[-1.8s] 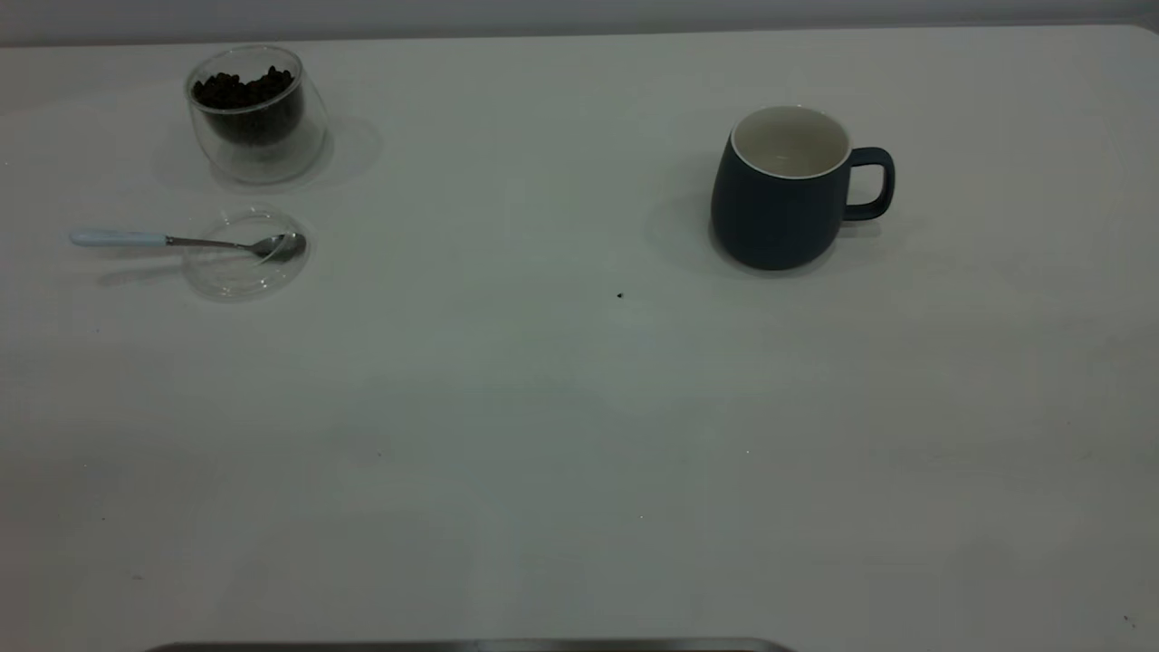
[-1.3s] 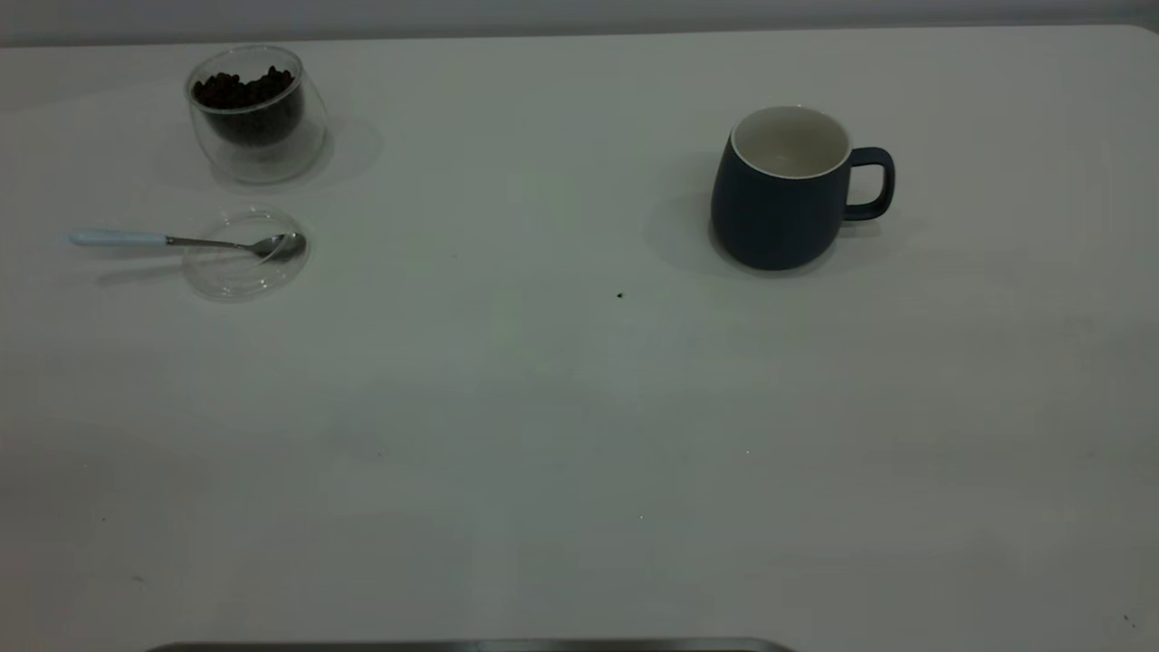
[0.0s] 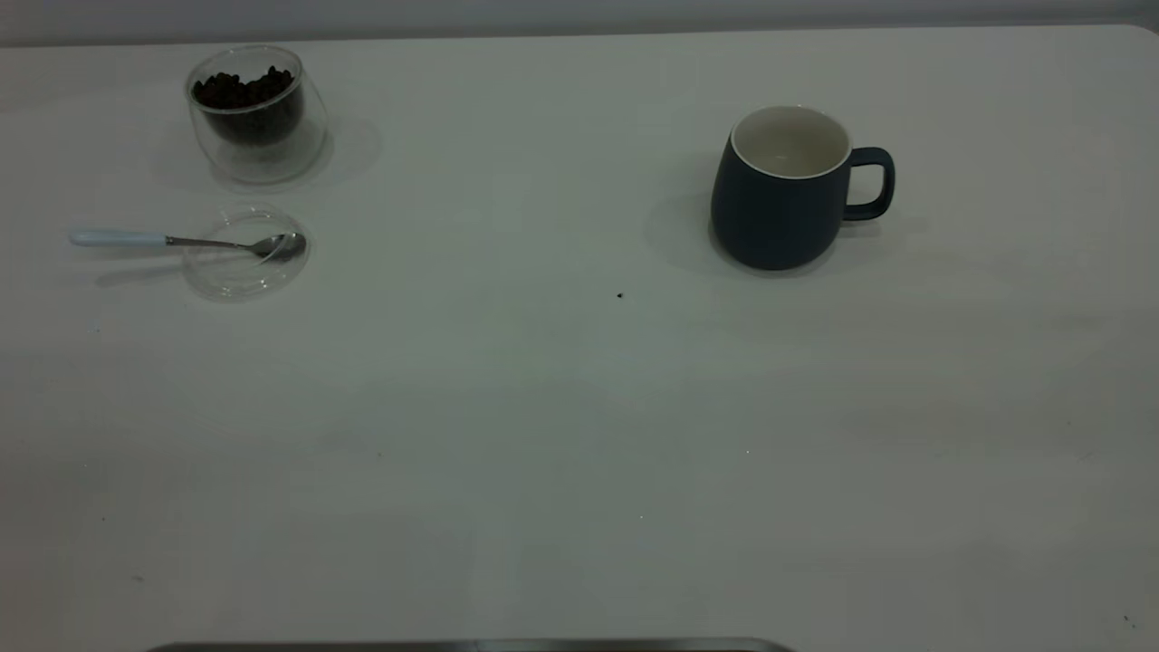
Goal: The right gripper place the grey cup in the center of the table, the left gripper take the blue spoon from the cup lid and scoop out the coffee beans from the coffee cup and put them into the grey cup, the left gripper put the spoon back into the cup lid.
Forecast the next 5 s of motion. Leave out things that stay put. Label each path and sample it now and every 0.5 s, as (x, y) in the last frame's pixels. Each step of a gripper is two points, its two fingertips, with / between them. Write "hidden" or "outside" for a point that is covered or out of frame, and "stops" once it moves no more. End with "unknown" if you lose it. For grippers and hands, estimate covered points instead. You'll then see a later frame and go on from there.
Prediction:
dark grey mug: (790, 187) (790, 187) (790, 187) (790, 187) (790, 187) (790, 187) (778, 194) (757, 200) (696, 187) (606, 188) (554, 197)
robot's right gripper: outside outside outside outside/(1062, 3) (816, 15)/(859, 36) (744, 112)/(786, 118) (723, 148)/(764, 156) (653, 173)/(696, 176) (617, 154)/(660, 156) (498, 145)/(545, 146) (435, 182)/(483, 177)

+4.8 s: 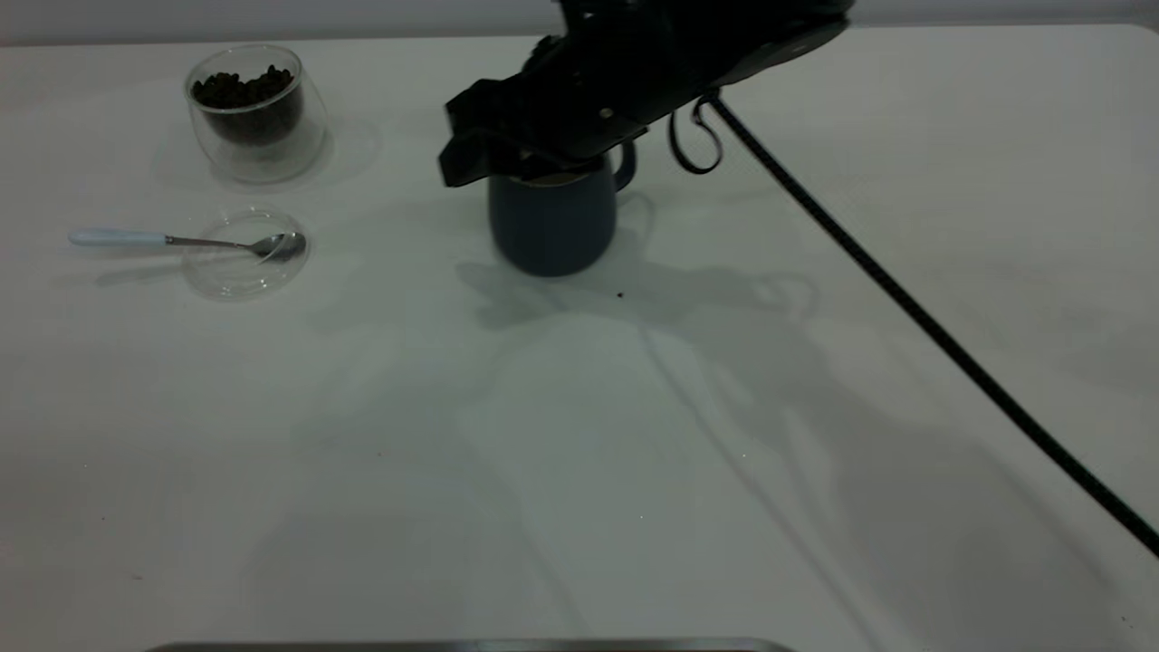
robot's right gripper: (444, 172)/(493, 171) (446, 154)/(491, 135) outside outside outside outside outside outside outside outside outside

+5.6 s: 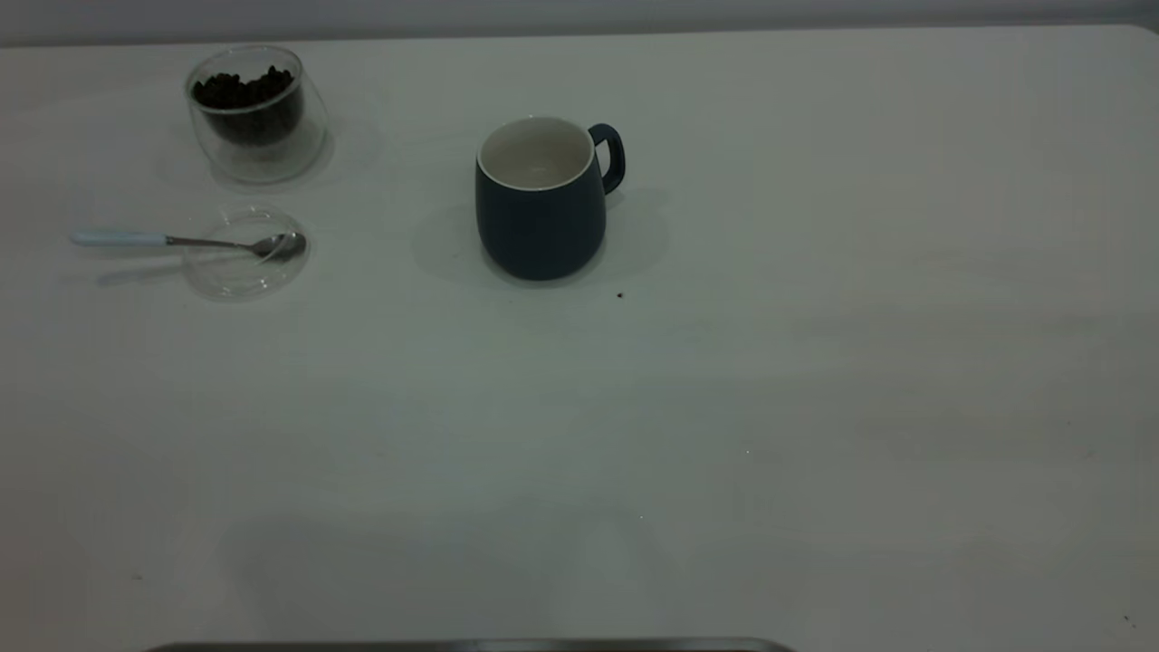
robot's left gripper: outside outside outside outside outside outside outside outside outside (43, 278)/(70, 254) (53, 203)/(82, 174)

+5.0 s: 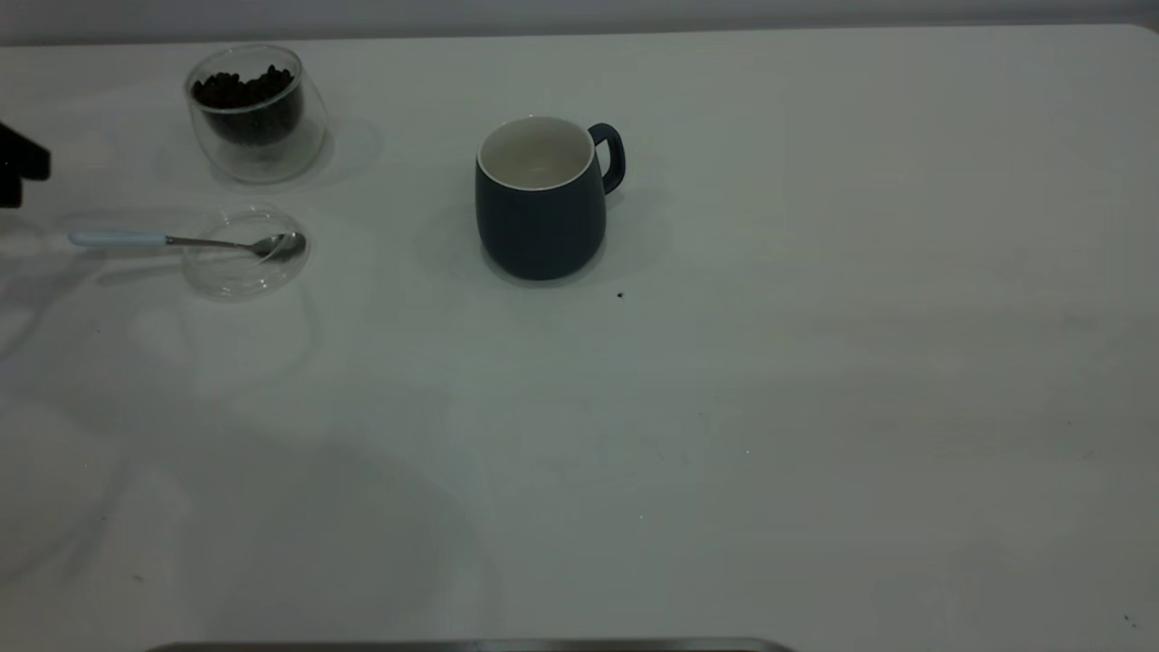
robot's left gripper: (49, 205)/(77, 178) (39, 206)/(82, 176) (8, 177)/(46, 152) (60, 276)/(85, 245) (56, 198)/(71, 168) (63, 225)/(78, 195) (77, 241)/(91, 212) (94, 252)/(110, 221) (135, 252)/(152, 223) (142, 263)/(160, 237) (145, 261)/(160, 239)

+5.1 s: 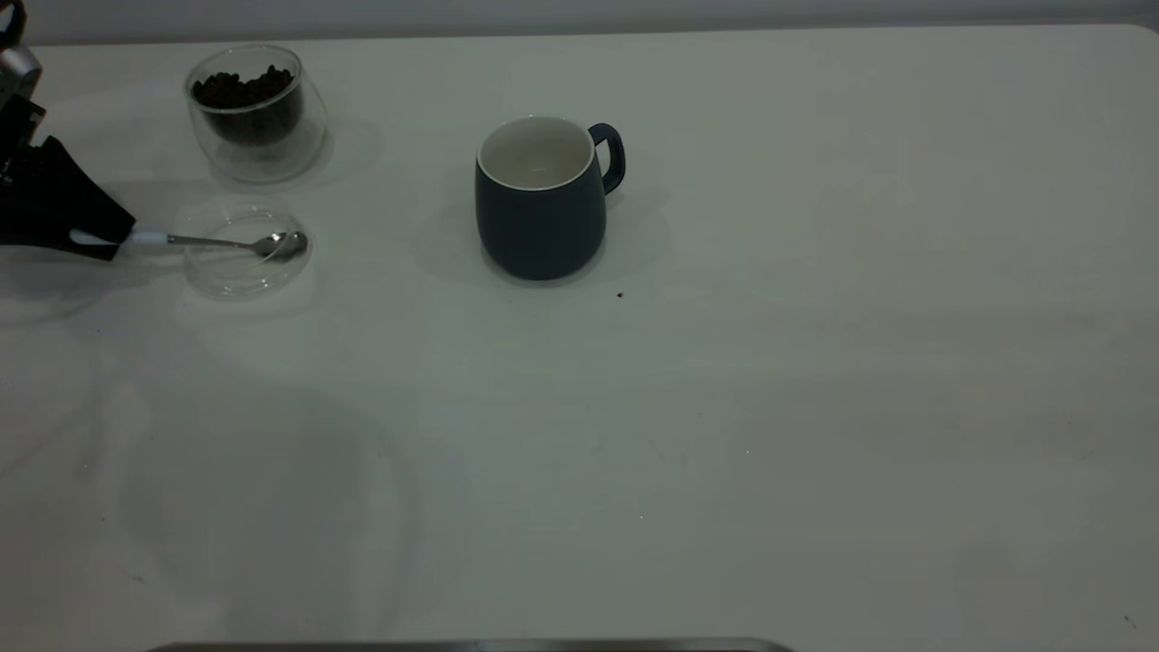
blue-handled spoon: (192, 241) (161, 191) (139, 107) (137, 15) (148, 19) (155, 54) (171, 71) (165, 74) (145, 65) (143, 42) (158, 34)
clear glass lid: (248, 252) (244, 237) stops
robot's left gripper: (147, 259)/(159, 242) (148, 238)/(156, 225) (89, 122)/(96, 111) outside (97, 26)/(102, 14) (111, 54)/(117, 43) (142, 85)/(147, 73) (146, 80)/(149, 68) (109, 73)/(111, 61) (97, 57)/(99, 44) (103, 44)/(104, 30)

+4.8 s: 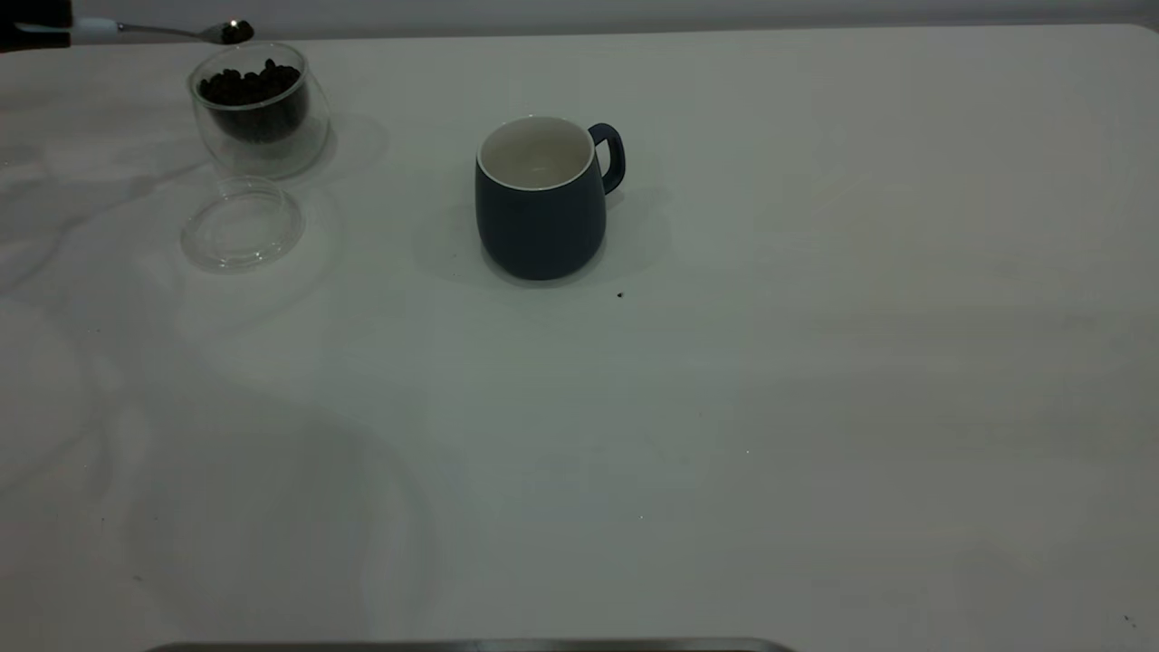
blue-handled spoon: (138, 27) (180, 42) (231, 51) (289, 56) (342, 60) (374, 64) (406, 68) (440, 82) (450, 91) stops
robot's left gripper: (96, 44)/(97, 31) (127, 48)/(128, 33) (202, 57)/(205, 44) (261, 60)/(264, 47) (307, 62)/(311, 49) (343, 65)/(347, 52) (367, 67)/(372, 54) (404, 75)/(410, 62) (412, 100)/(418, 89) stops

